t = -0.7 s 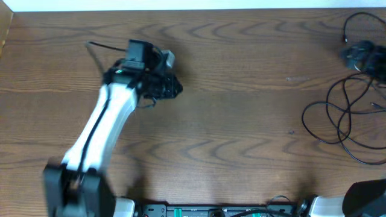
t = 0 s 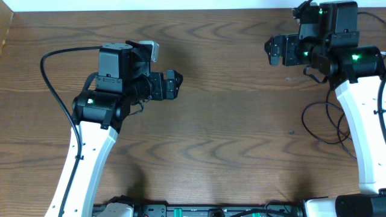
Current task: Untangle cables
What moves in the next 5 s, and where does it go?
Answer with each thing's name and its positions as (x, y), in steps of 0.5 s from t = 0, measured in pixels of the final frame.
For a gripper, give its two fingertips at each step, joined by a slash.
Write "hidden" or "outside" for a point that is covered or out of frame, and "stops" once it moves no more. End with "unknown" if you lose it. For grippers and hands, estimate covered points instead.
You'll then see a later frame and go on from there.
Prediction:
robot's right gripper: (266, 46)/(298, 44) (277, 57)/(313, 54) (285, 73)/(322, 70) (283, 81)/(321, 72) (281, 121)/(316, 114) (280, 124)/(313, 118) stops

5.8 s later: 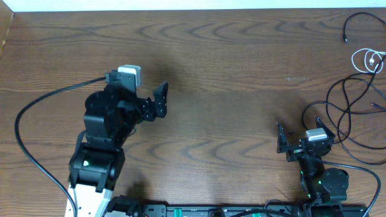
robot's left gripper: (134, 79)/(166, 84) (113, 89)/(146, 90) (103, 101)/(138, 101) (102, 119)/(135, 118) (104, 124)/(136, 122) stops

